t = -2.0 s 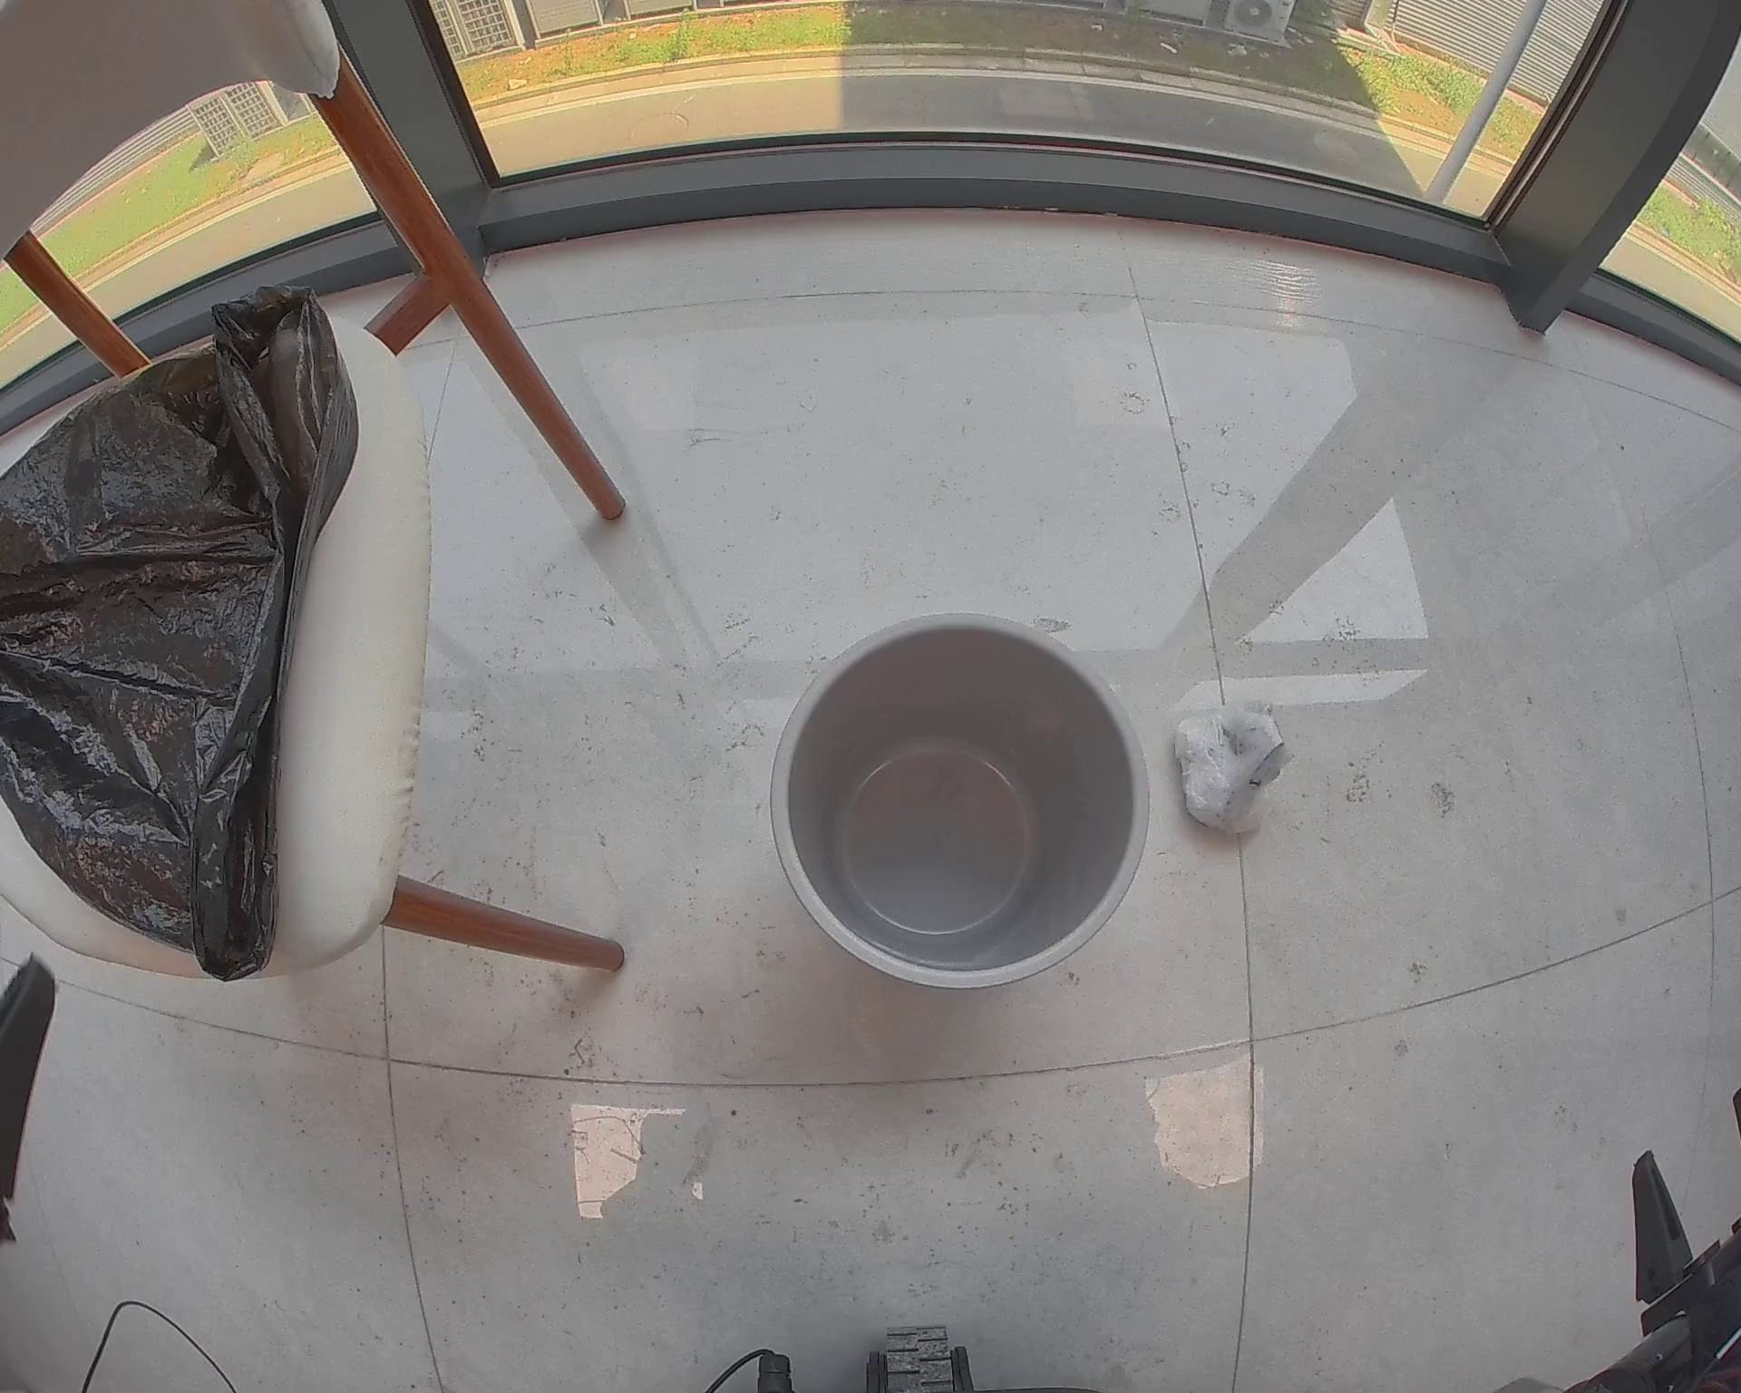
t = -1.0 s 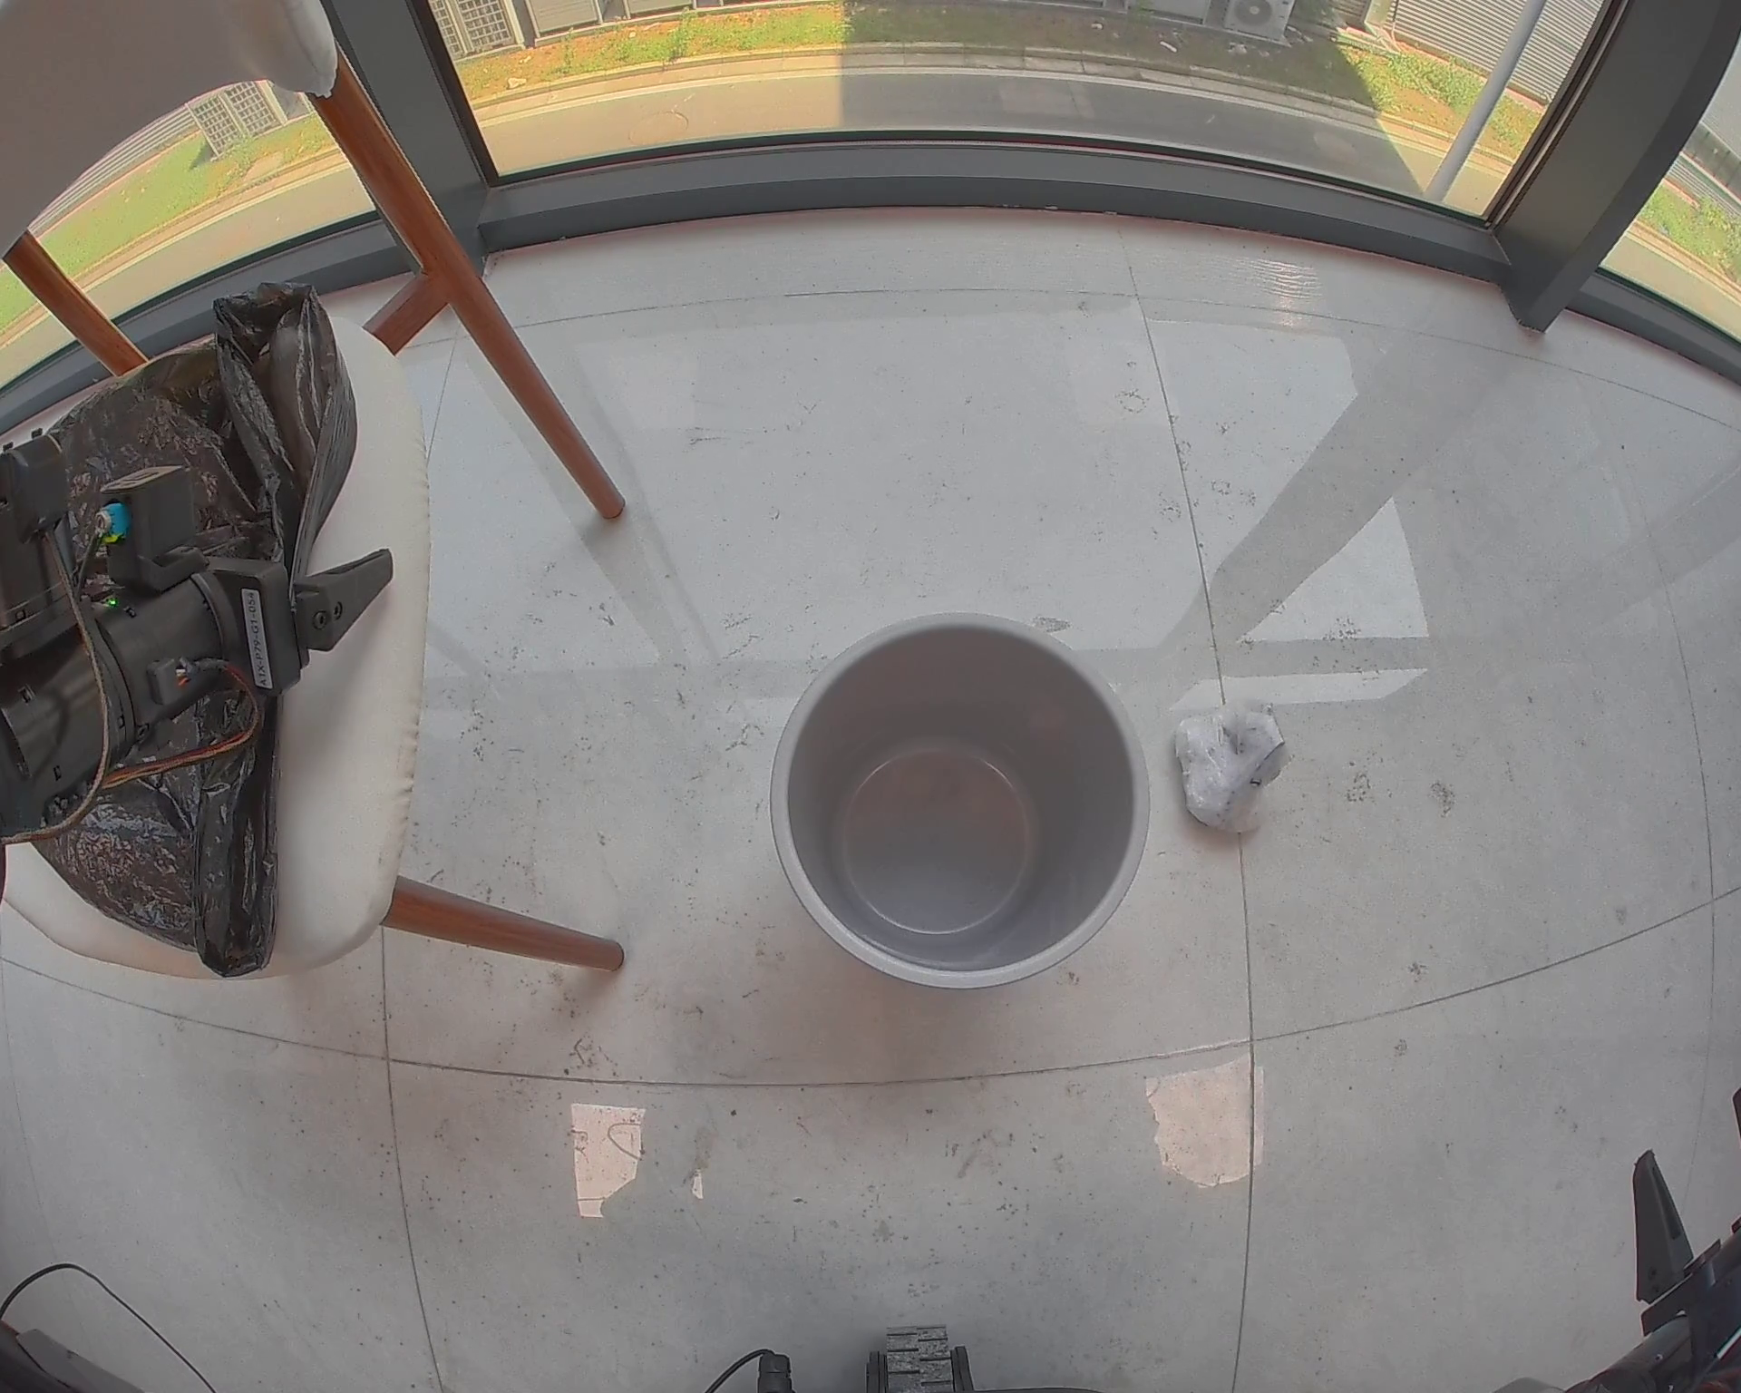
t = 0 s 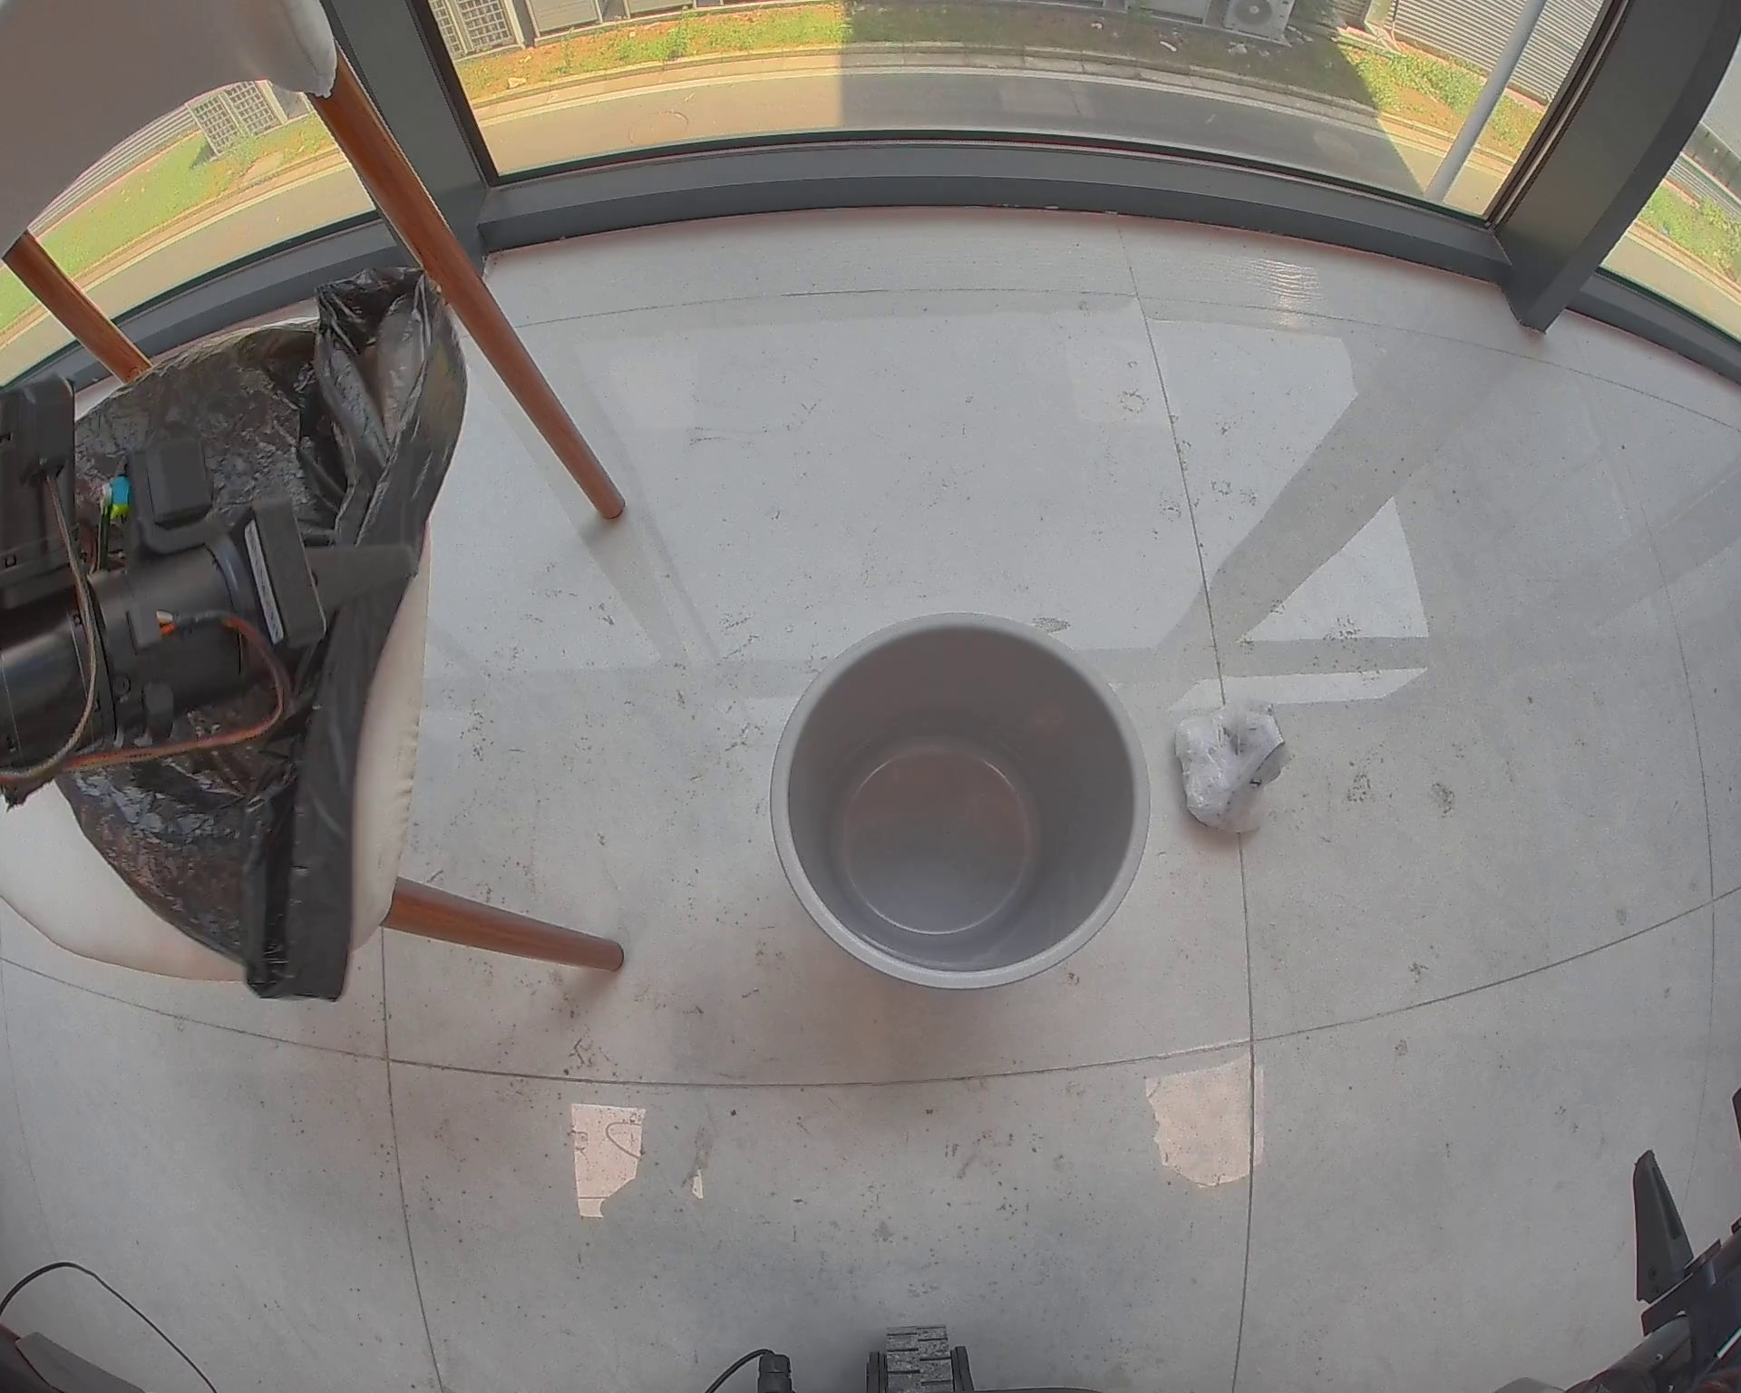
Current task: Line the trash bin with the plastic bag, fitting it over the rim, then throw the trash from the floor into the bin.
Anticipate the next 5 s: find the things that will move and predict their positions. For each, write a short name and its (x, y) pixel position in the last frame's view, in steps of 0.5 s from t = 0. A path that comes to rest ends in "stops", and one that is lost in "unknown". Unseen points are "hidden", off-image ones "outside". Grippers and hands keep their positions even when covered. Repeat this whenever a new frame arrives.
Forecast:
black plastic bag: (264, 612) (476, 620) (647, 620) (985, 721) (1160, 780) (1322, 876) (1322, 947) (1243, 830) (1256, 841) (1268, 852) (1217, 807)
robot's left gripper: (363, 571) (583, 308) (793, 202) (1256, 305) (1514, 505) (1694, 659) (1629, 781) (1522, 634) (1621, 702) (1609, 781) (1476, 802)

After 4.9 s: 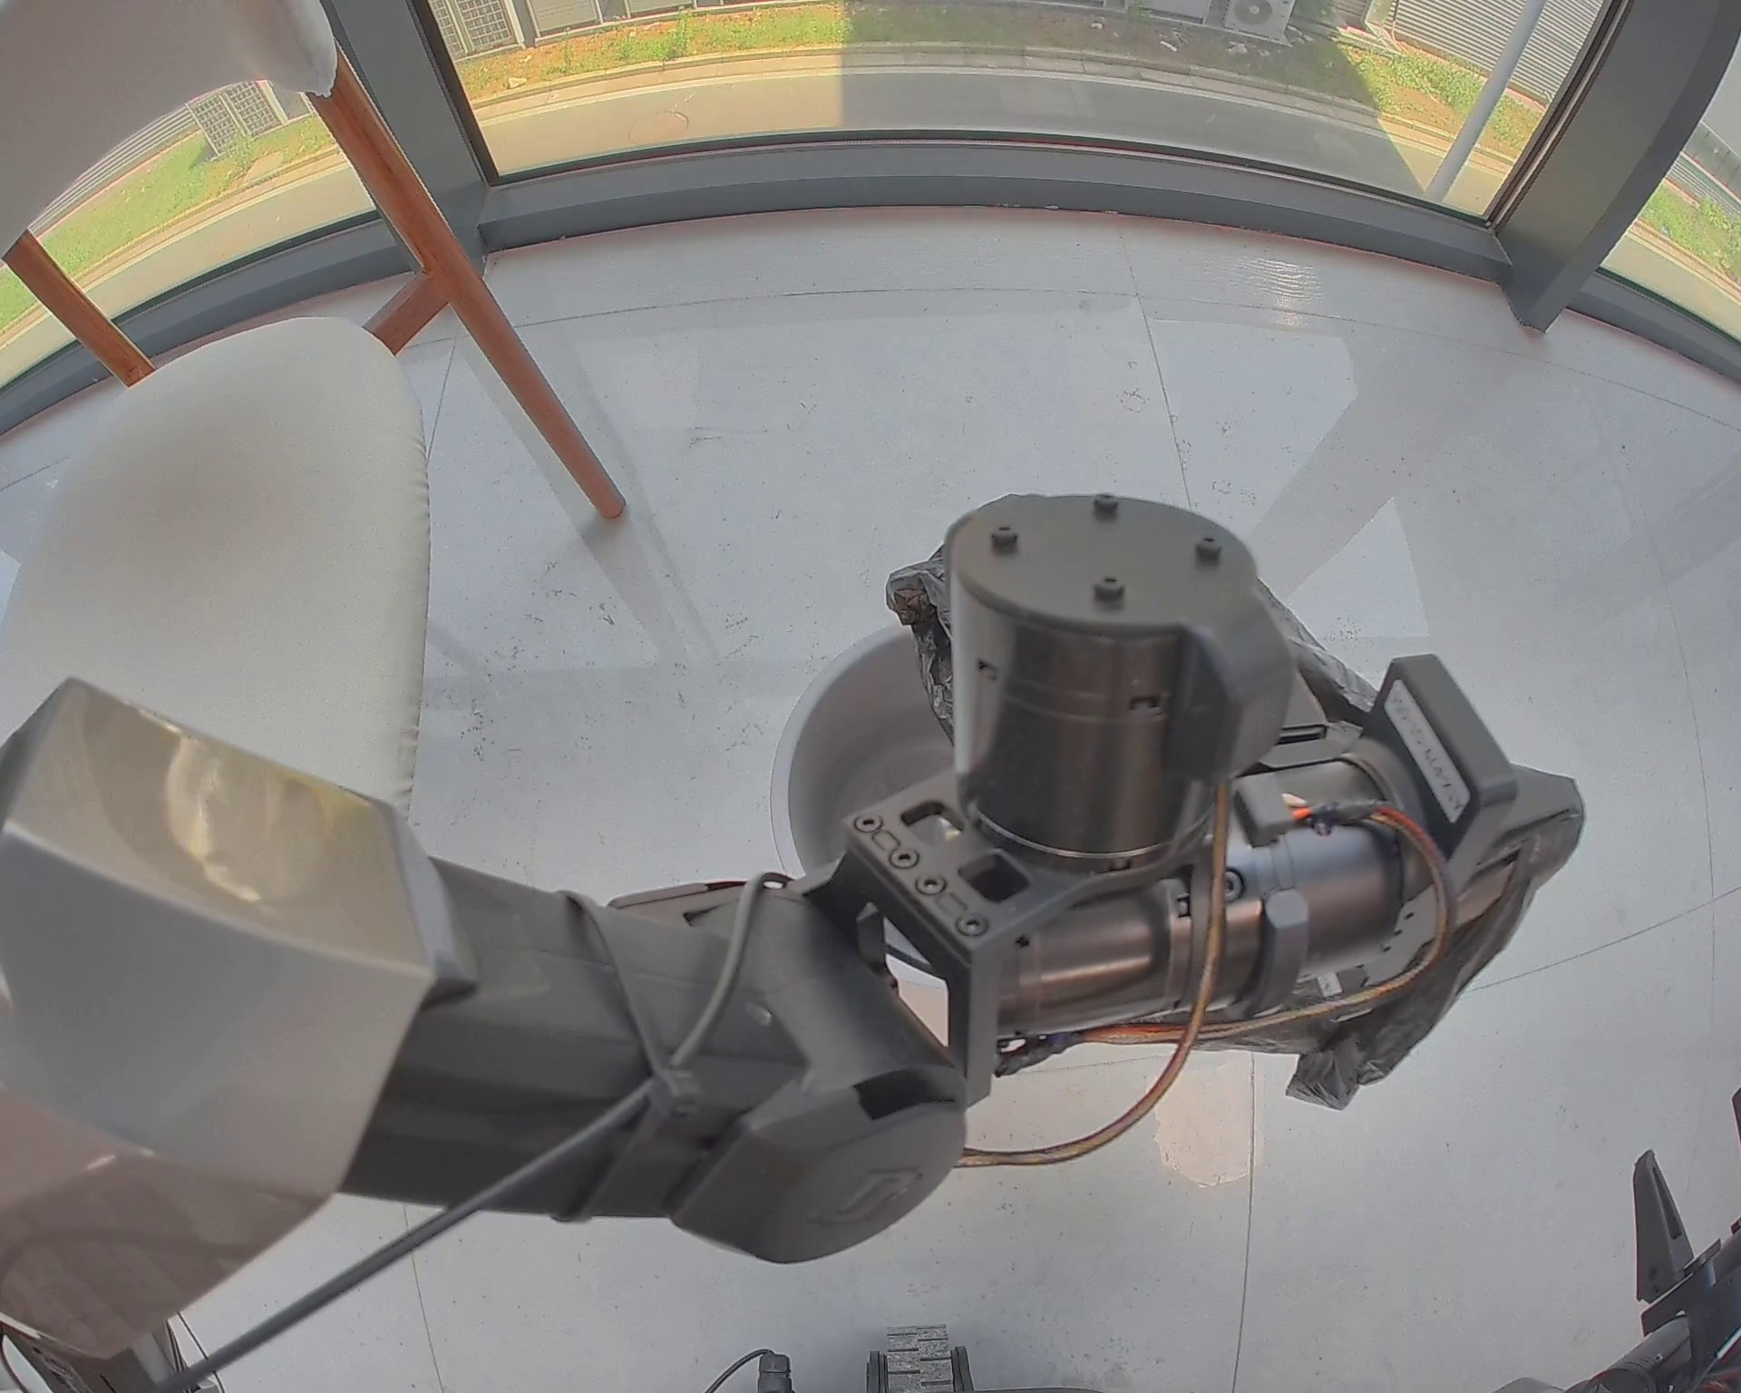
black plastic bag: (1232, 816) (1156, 772) (1145, 787) (1193, 879) (1140, 871) (1077, 830) (1039, 824) (1004, 811) (986, 804) (996, 807) (1001, 811)
robot's left gripper: (1527, 805) (1334, 719) (1436, 901) (1472, 1061) (1301, 865) (1093, 607) (956, 642) (799, 617) (722, 606) (772, 662) (778, 691)

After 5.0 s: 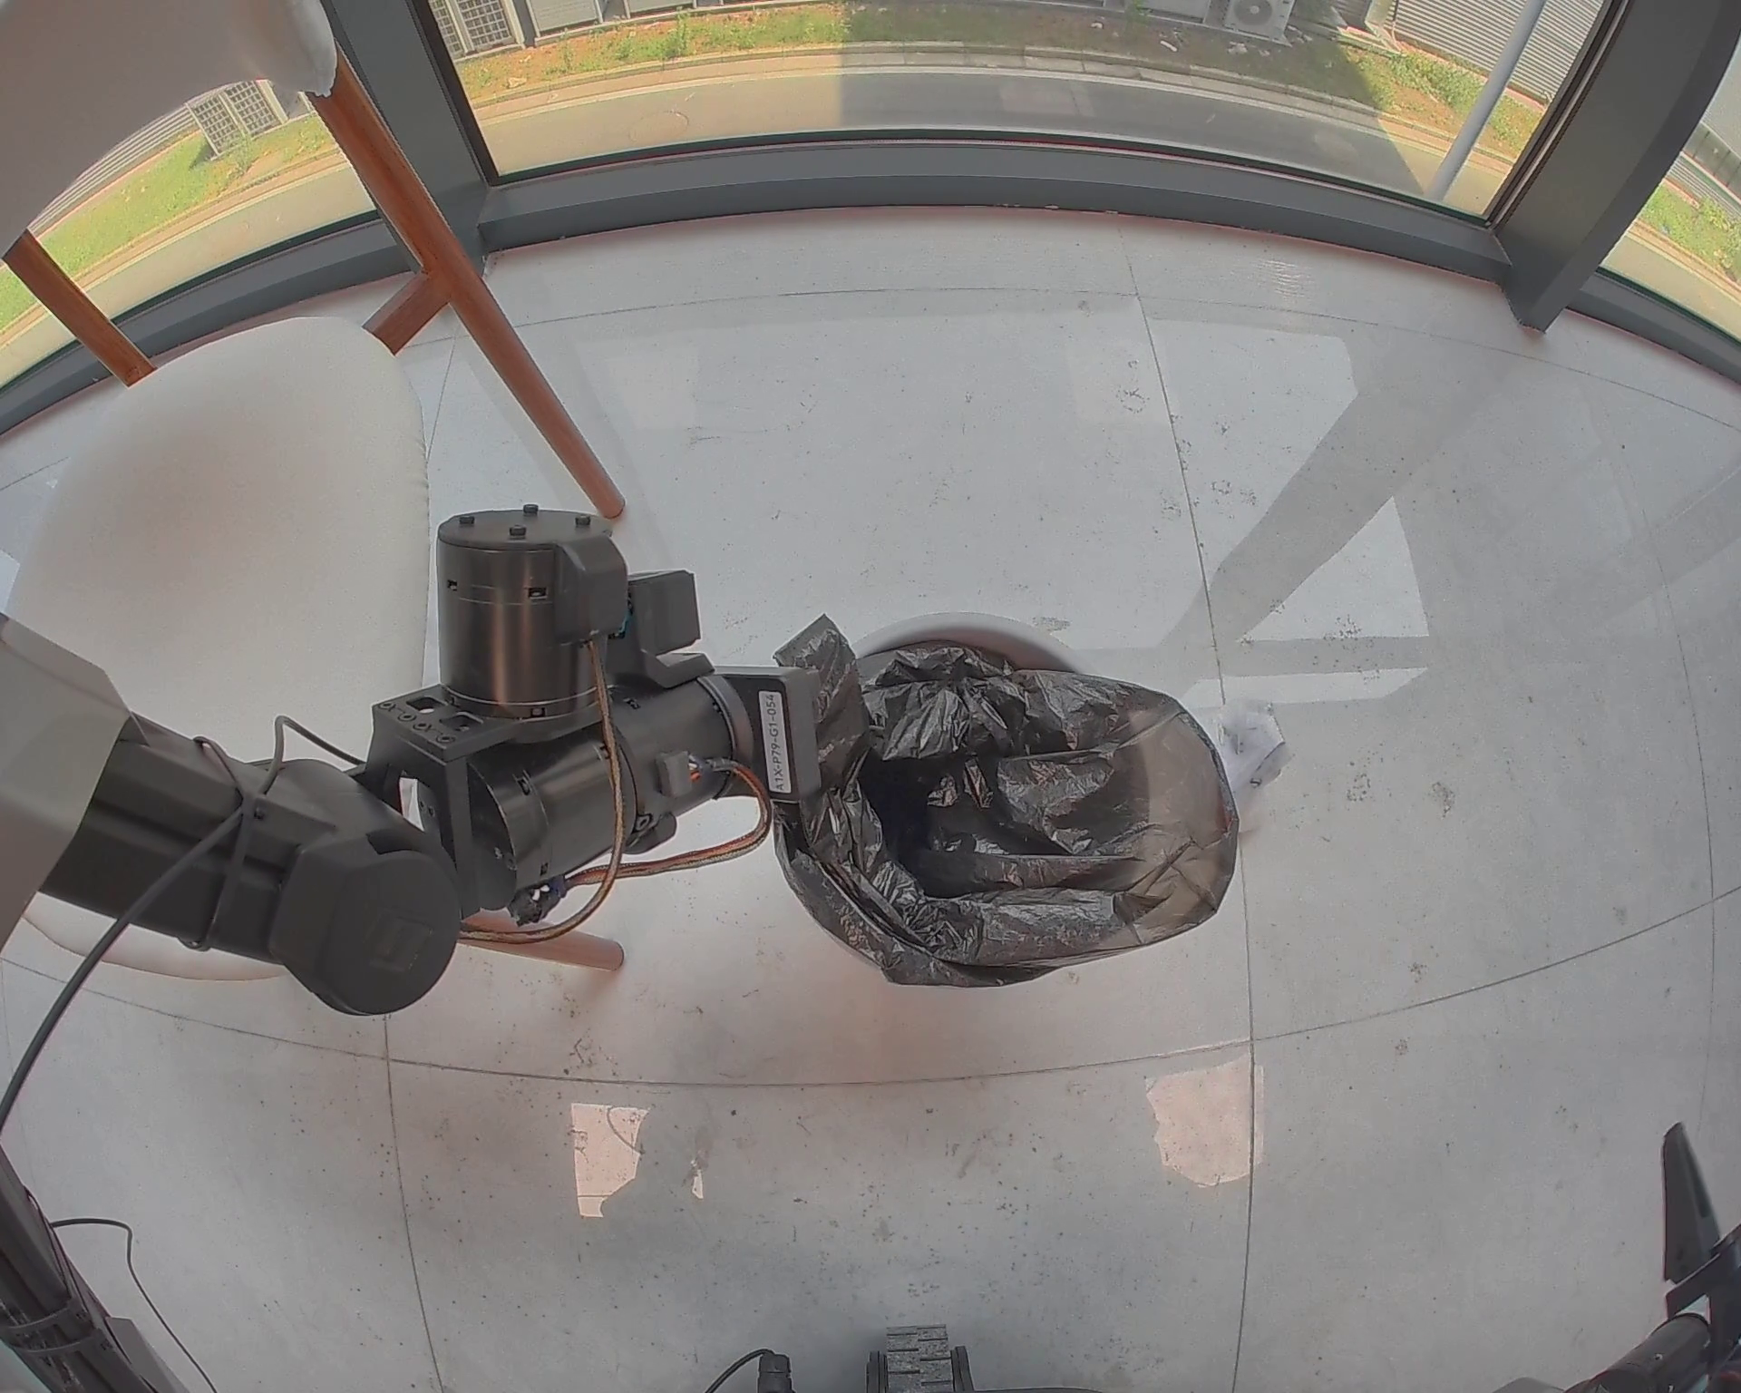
robot's left gripper: (778, 691) (771, 682) (767, 683) (766, 715) (763, 698) (777, 746) (767, 695) (761, 697) (795, 711) (792, 723) (773, 724)
robot's right gripper: (1726, 1141) (1737, 997) (1471, 792) (1207, 704) (1157, 664) (1155, 689) (1178, 685) (1182, 683) (1183, 673) (1158, 719) (1144, 714)

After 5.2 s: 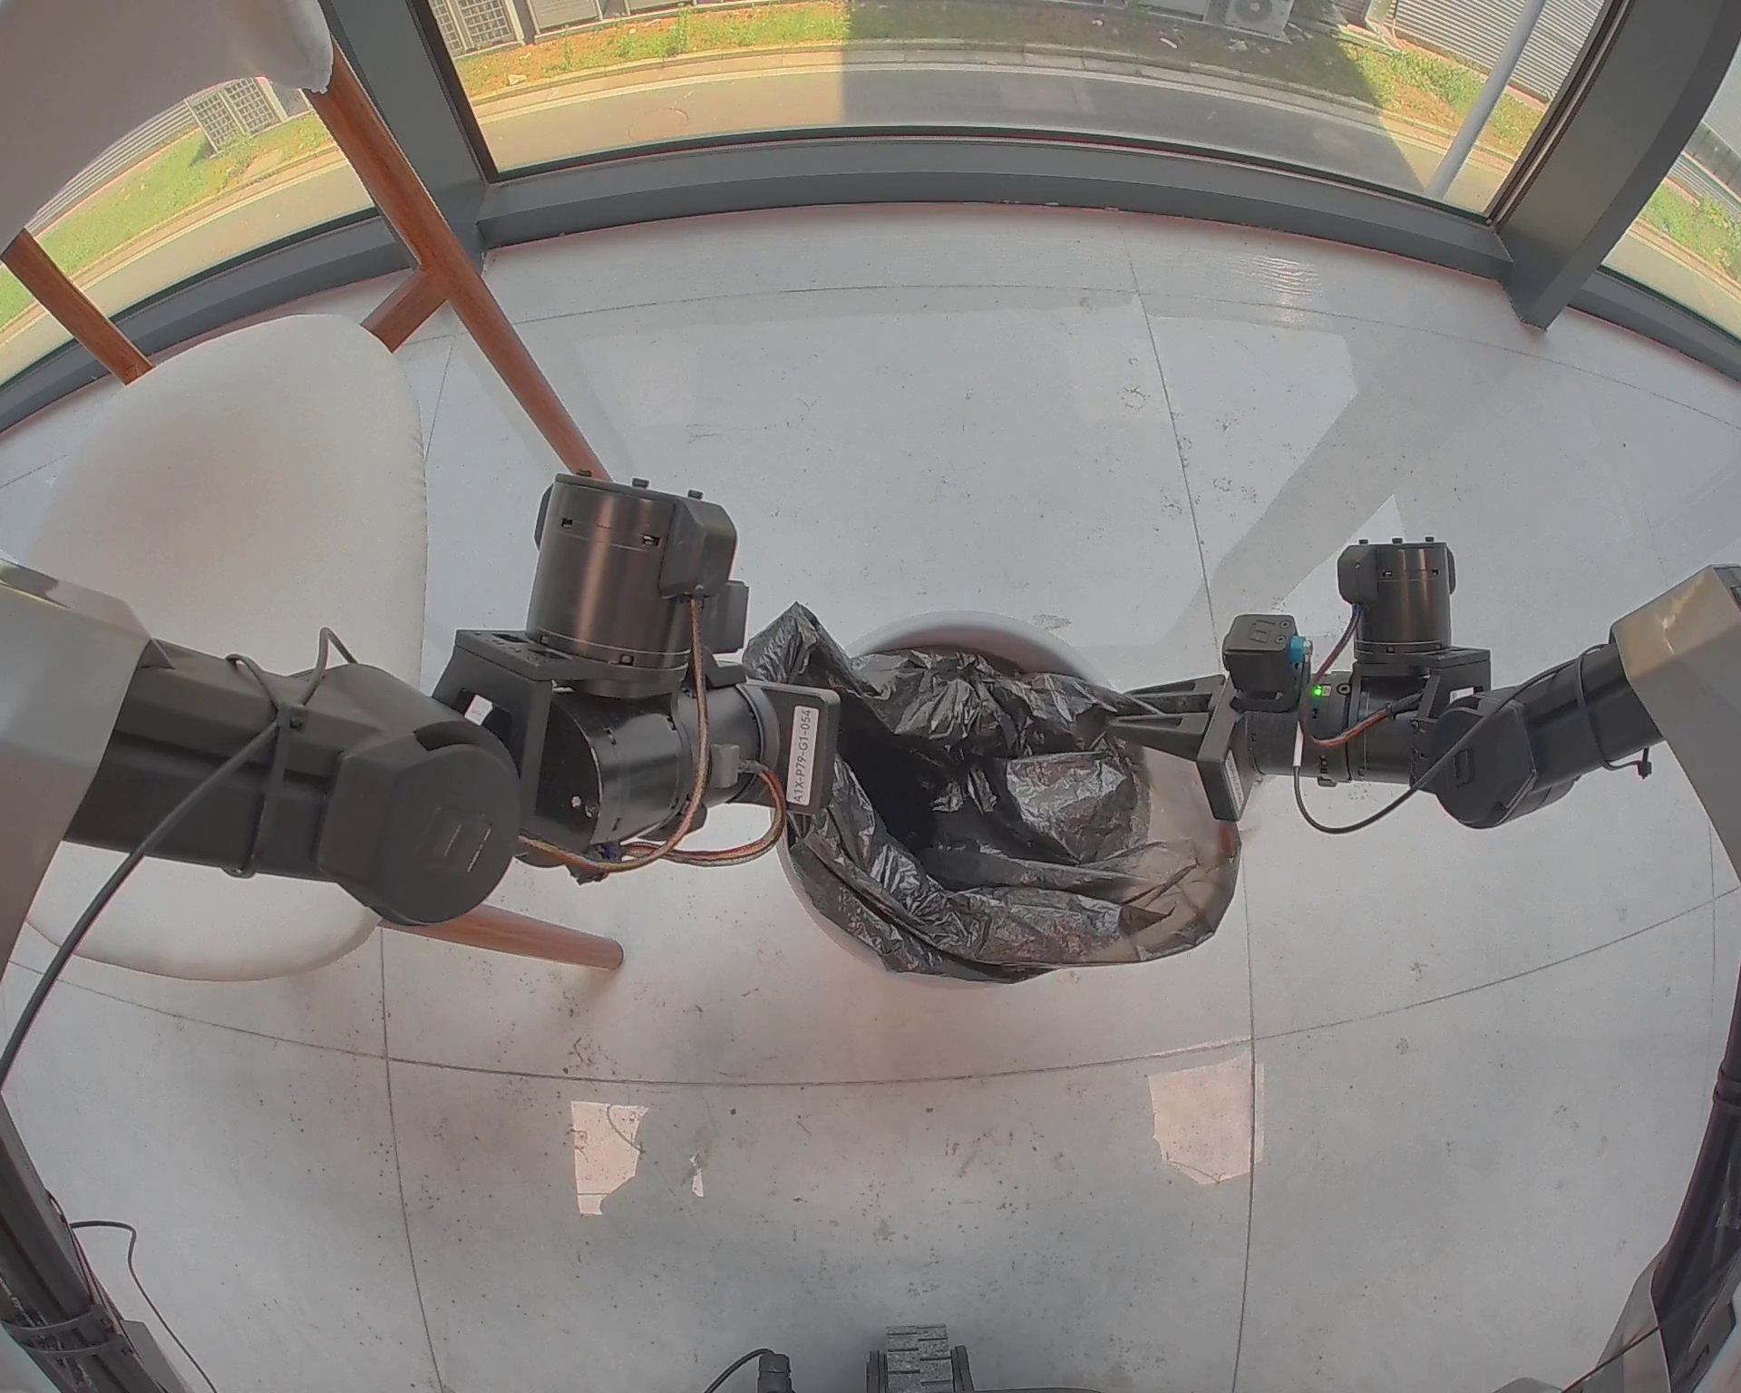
black plastic bag: (996, 805) (989, 738) (976, 699) (956, 724) (943, 754) (928, 761) (936, 759) (943, 757) (944, 763) (939, 773) (939, 788)
robot's left gripper: (770, 719) (739, 669) (751, 618) (753, 663) (714, 830) (715, 860) (762, 842) (763, 831) (760, 836) (748, 897) (761, 951)
robot's right gripper: (1148, 721) (1167, 600) (1193, 565) (1246, 615) (1244, 711) (1184, 824) (1117, 886) (1074, 853) (1076, 860) (1121, 914) (1136, 958)

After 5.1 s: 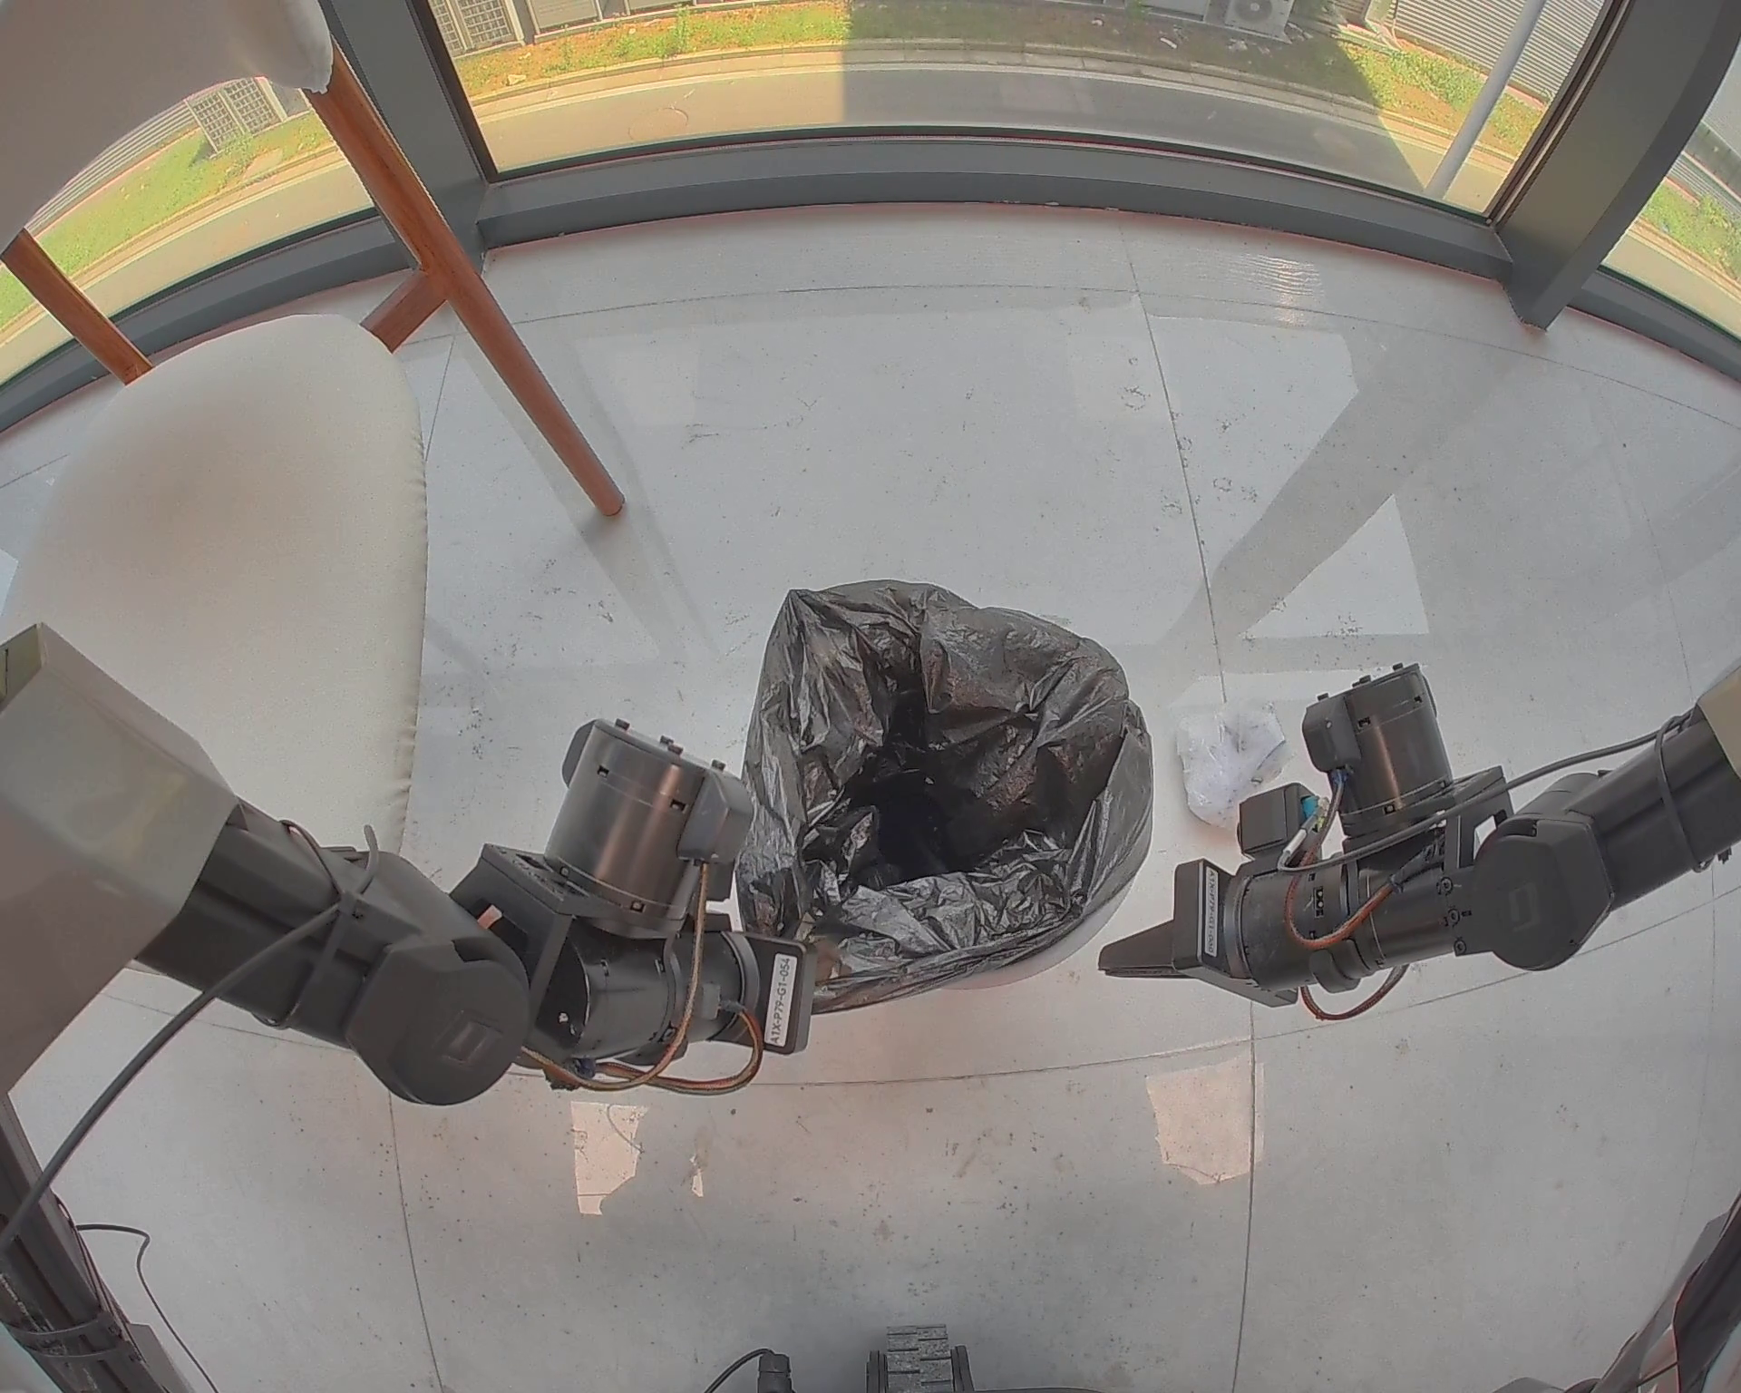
black plastic bag: (939, 792) (949, 802) (947, 796) (945, 792) (947, 792) (942, 794) (937, 797) (939, 797) (939, 797) (897, 799) (872, 811)
crumpled white trash: (1227, 767) (1227, 767) (1227, 767) (1227, 767) (1227, 767) (1227, 767) (1227, 767) (1227, 767) (1227, 767) (1203, 763) (1188, 773)
robot's left gripper: (755, 970) (764, 988) (711, 957) (722, 925) (780, 837) (659, 789) (683, 760) (739, 768) (714, 757) (703, 621) (643, 562)
robot's right gripper: (1139, 964) (1137, 950) (1155, 952) (1182, 961) (1189, 932) (1213, 916) (1251, 887) (1411, 869) (1408, 837) (1368, 814) (1320, 826)

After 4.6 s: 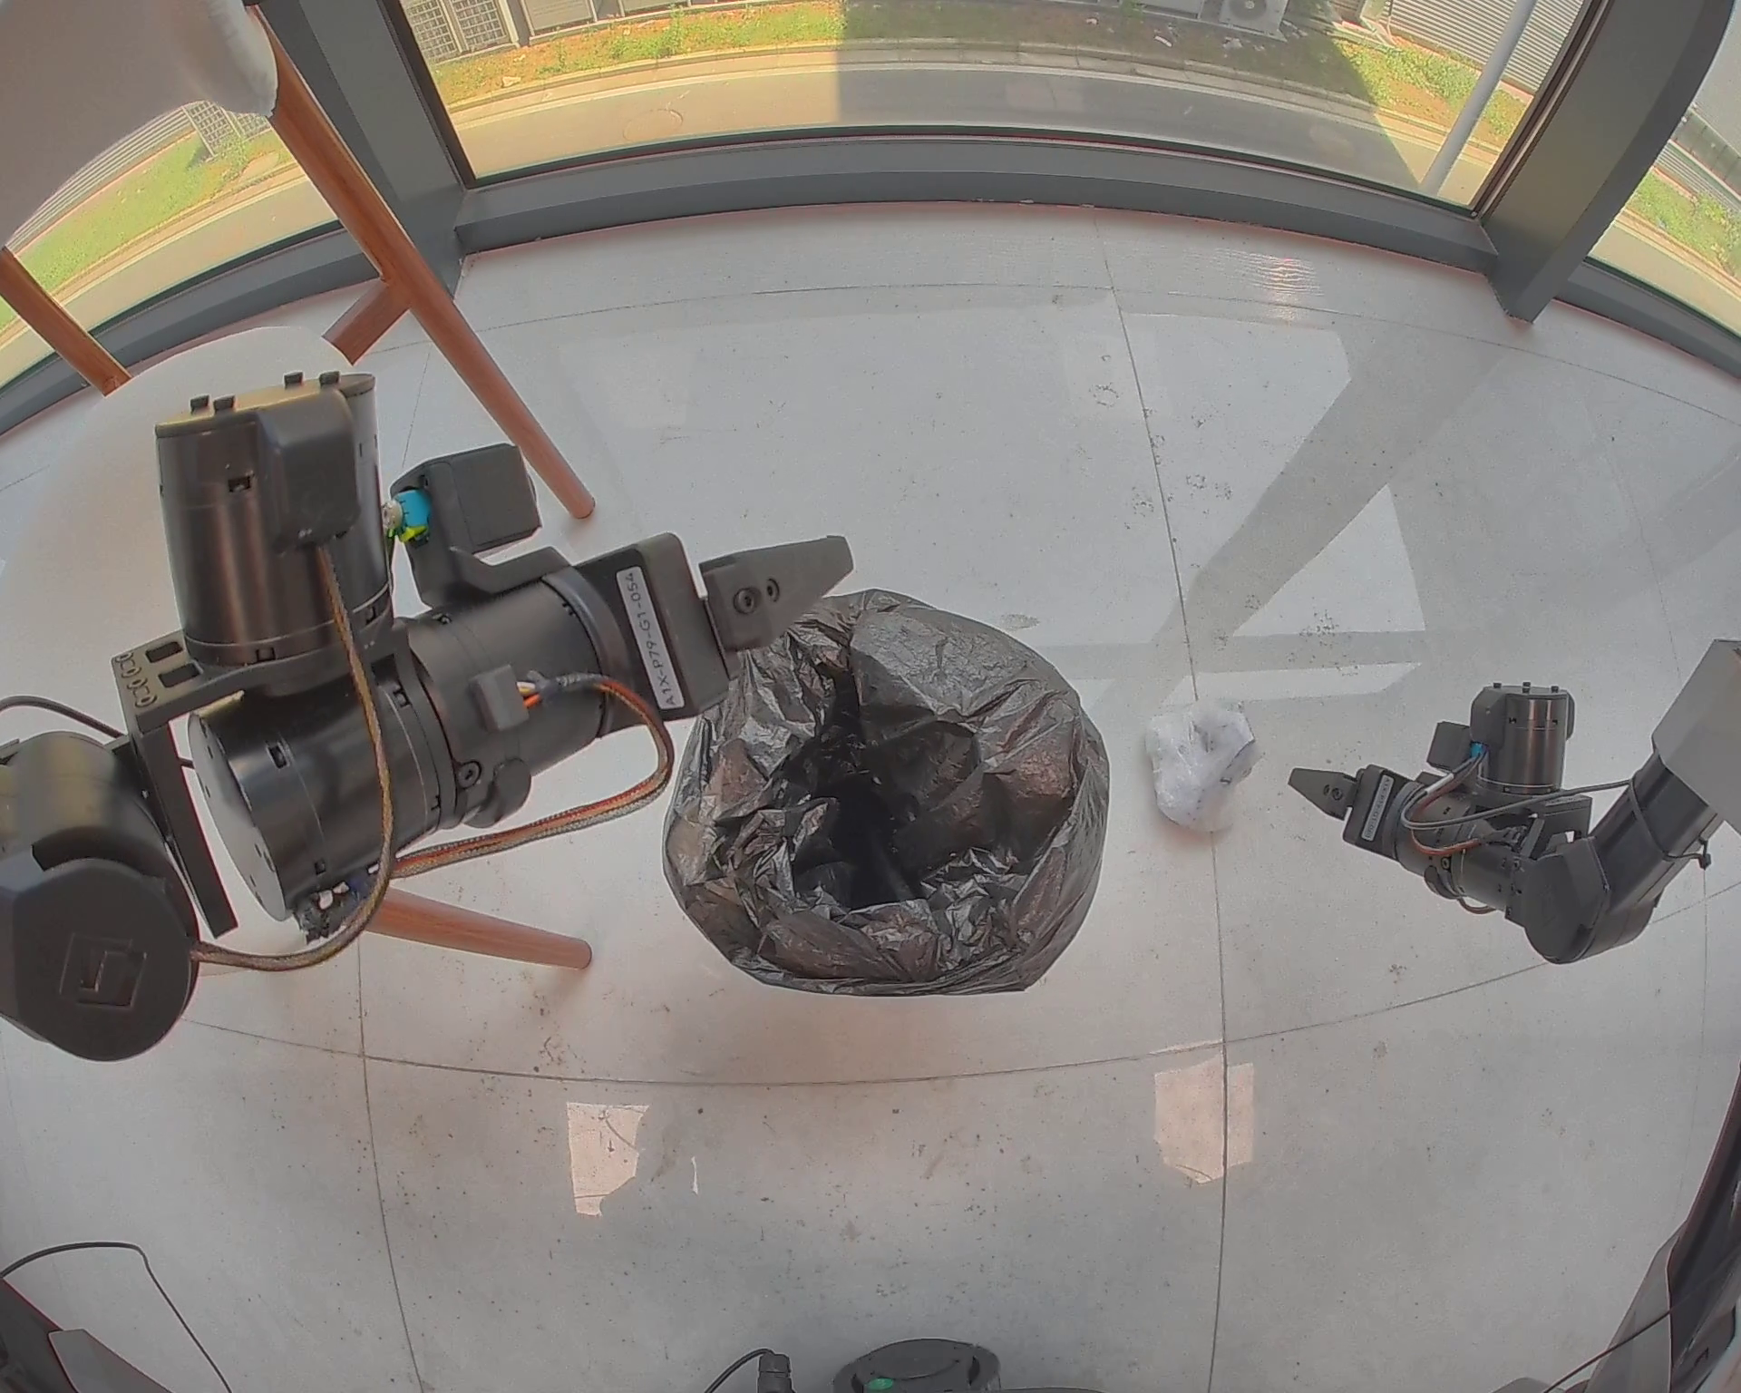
black plastic bag: (887, 800) (868, 814) (869, 885) (870, 931) (869, 940) (868, 950) stops
crumpled white trash: (1197, 762) (1186, 775) (1188, 825) (1189, 858) (1202, 836) (1186, 789) (1081, 792) (909, 881) (898, 974) stops
robot's left gripper: (696, 596) (636, 559) (639, 565) (630, 628) (617, 626) (612, 631) (606, 645) (601, 641) (584, 631) (330, 623) (103, 938)
robot's right gripper: (1356, 809) (1313, 832) (1293, 834) (1259, 846) (1237, 872) (1276, 752) (1164, 787) (1048, 838) (1227, 750) (1637, 770) (1727, 1033)

